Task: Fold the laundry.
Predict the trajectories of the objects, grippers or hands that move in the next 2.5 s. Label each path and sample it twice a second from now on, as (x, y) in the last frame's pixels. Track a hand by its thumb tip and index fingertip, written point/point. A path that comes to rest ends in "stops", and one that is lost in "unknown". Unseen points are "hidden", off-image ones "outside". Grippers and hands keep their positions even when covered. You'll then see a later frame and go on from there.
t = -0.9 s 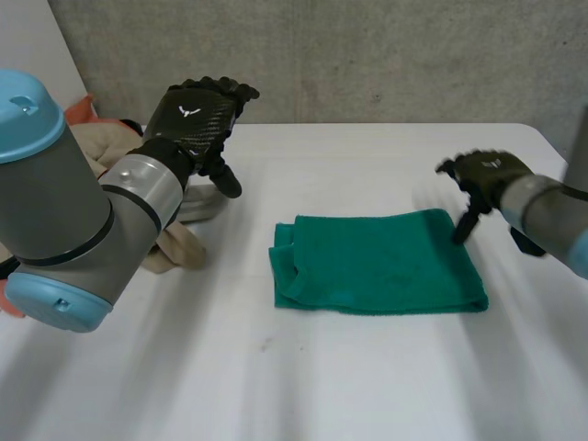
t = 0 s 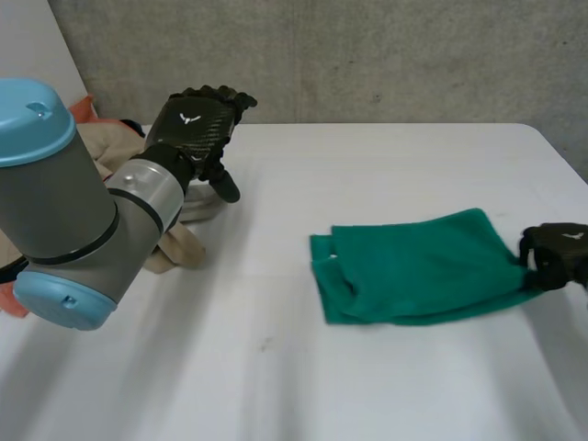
green cloth: (418, 271) (392, 275) (395, 278) stops
left robot hand: (233, 198)/(254, 103) (250, 170)/(273, 64) (394, 224)/(429, 121) (377, 297)/(399, 228) (368, 286)/(389, 216) (399, 273)/(429, 187)
right robot hand: (529, 282)/(523, 262) (381, 287)/(362, 263) (488, 245)/(486, 167) (444, 294)/(417, 218) (432, 305)/(401, 231) (458, 274)/(435, 198)

